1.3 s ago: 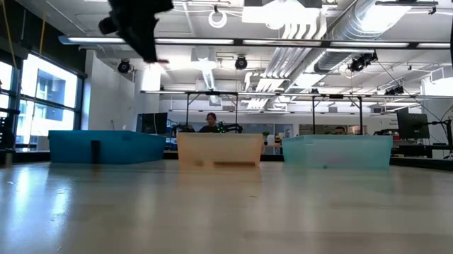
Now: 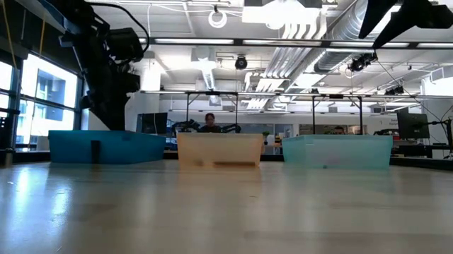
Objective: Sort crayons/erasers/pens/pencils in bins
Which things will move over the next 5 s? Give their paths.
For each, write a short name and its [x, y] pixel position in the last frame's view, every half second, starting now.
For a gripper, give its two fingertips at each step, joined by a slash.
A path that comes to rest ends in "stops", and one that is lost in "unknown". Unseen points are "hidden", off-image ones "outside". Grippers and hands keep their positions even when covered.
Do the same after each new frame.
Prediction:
robot's left gripper: [117, 131]/[123, 131] [151, 76]/[154, 68] [132, 27]/[130, 14] [123, 47]/[118, 32] [121, 62]/[117, 48] [123, 62]/[122, 58] [123, 64]/[123, 64] stops
robot's right gripper: [362, 40]/[373, 49] [342, 38]/[353, 46] [304, 7]/[312, 17] [289, 0]/[297, 10] outside outside outside/[365, 6] [347, 33]/[348, 41] [350, 60]/[349, 70] [353, 74]/[351, 83] [353, 75]/[351, 83]

